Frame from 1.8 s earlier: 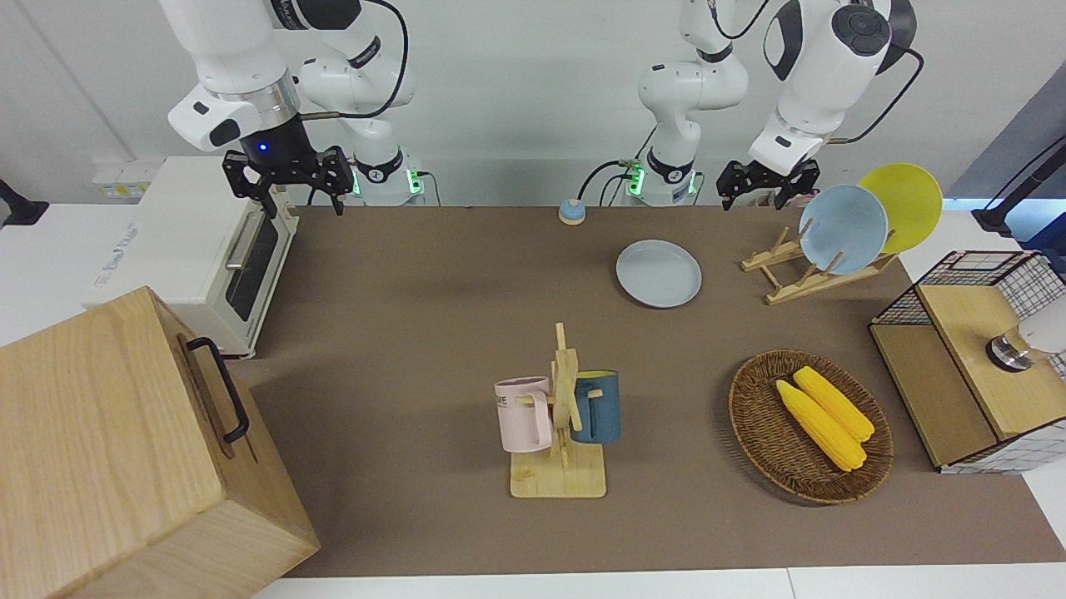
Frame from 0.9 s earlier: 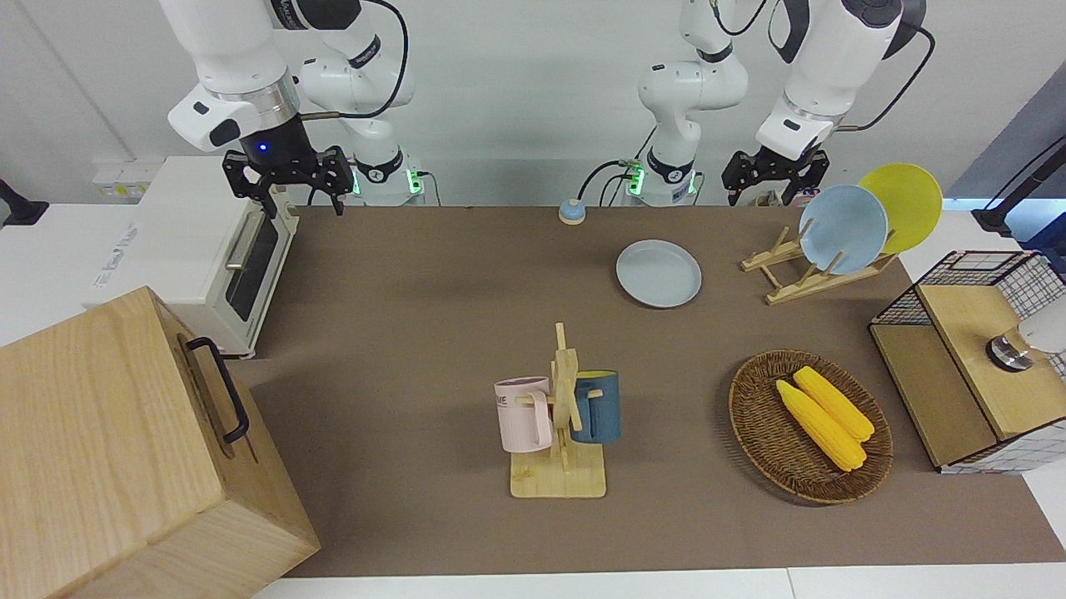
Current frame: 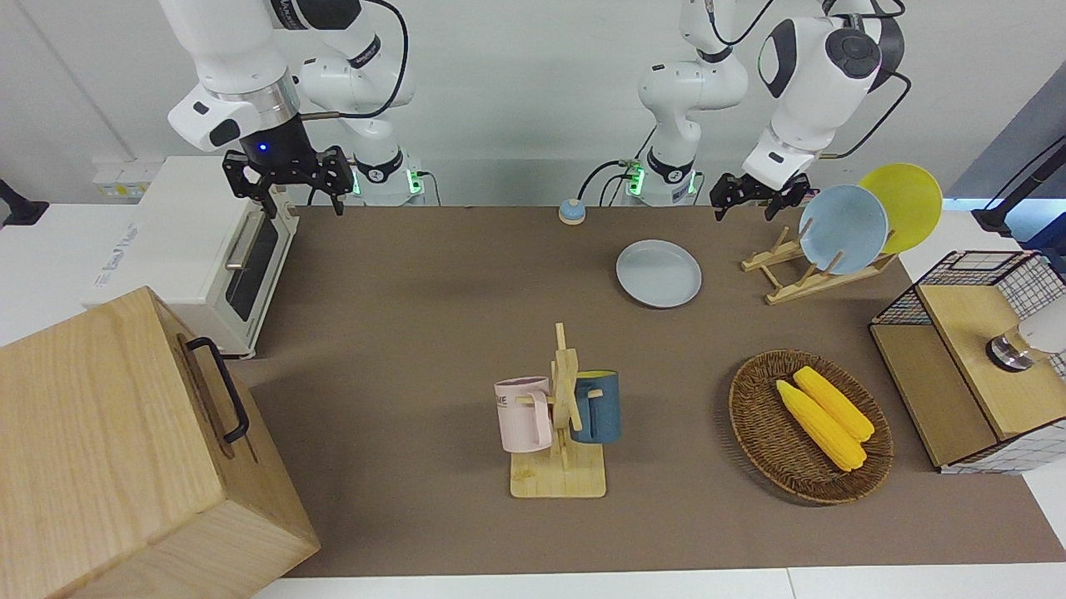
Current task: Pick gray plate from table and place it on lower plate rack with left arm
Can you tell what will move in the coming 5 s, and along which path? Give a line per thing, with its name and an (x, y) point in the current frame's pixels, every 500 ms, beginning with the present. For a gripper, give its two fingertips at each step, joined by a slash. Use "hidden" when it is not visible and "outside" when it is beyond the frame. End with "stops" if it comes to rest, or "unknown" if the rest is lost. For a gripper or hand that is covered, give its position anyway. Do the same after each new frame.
gray plate: (658, 273) (658, 273) (658, 273) (658, 273) (658, 273) (659, 273) (663, 275) (664, 273) (664, 270) (671, 251) (684, 226)
robot's left gripper: (721, 215)/(767, 214) (704, 240)/(746, 239) (690, 265)/(729, 265) (685, 273)/(724, 274) (684, 274)/(722, 275) (688, 277)/(714, 277) (698, 278)/(701, 278) (699, 277)/(700, 277) (703, 268)/(703, 268) (712, 246)/(713, 246) (726, 220)/(727, 220)

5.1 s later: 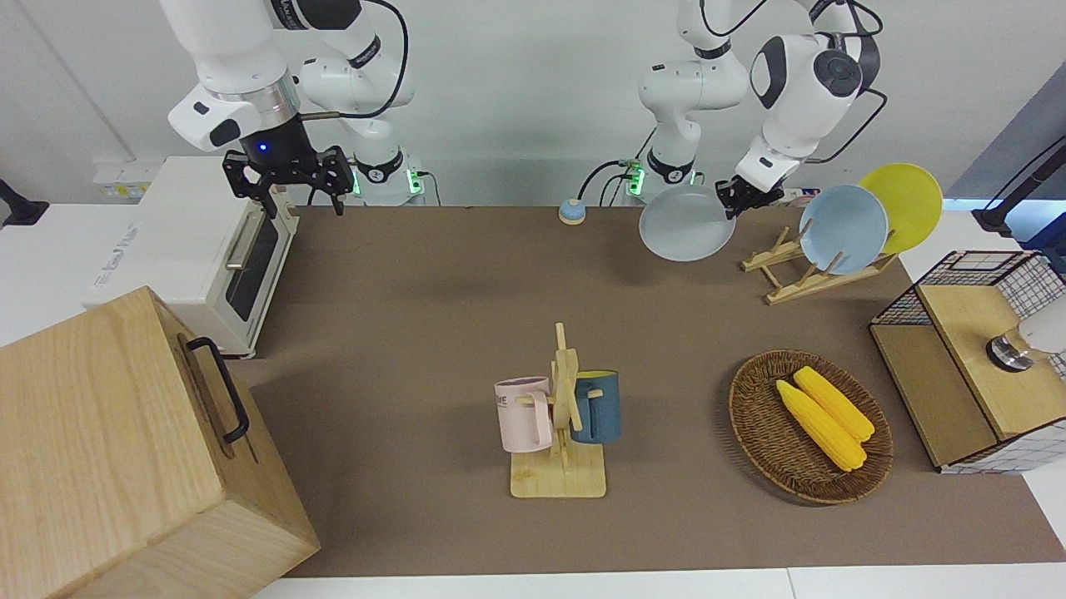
gray plate: (686, 223) (706, 210) (740, 204) (784, 204) (809, 208) (815, 215) (820, 224) (816, 232) (811, 243) (811, 249) (802, 256)
robot's left gripper: (730, 216)/(730, 216) (749, 195)/(750, 195) (784, 183)/(785, 183) (821, 175)/(822, 174) (847, 166)/(848, 165) (842, 171)/(842, 171) (841, 178)/(842, 177) (833, 186)/(834, 186) (827, 198)/(827, 198) (826, 205)/(826, 204) (810, 214)/(810, 214)

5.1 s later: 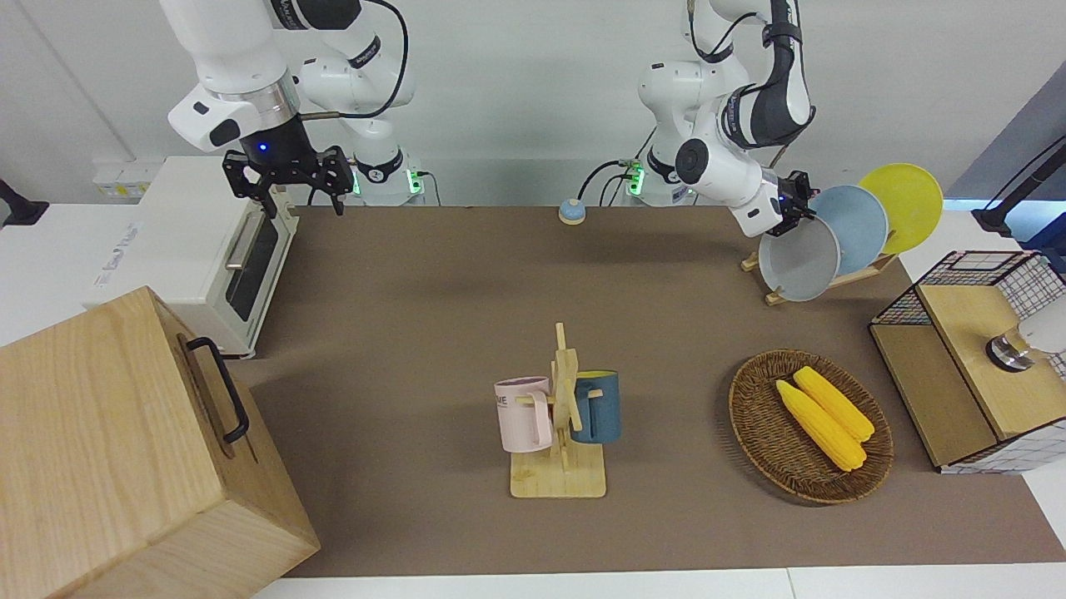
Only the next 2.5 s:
robot's left gripper: (810, 214)/(811, 214) (806, 222)/(812, 210) (793, 237)/(813, 197) (795, 236)/(819, 195) (796, 218)/(830, 181) (775, 181)/(821, 157)

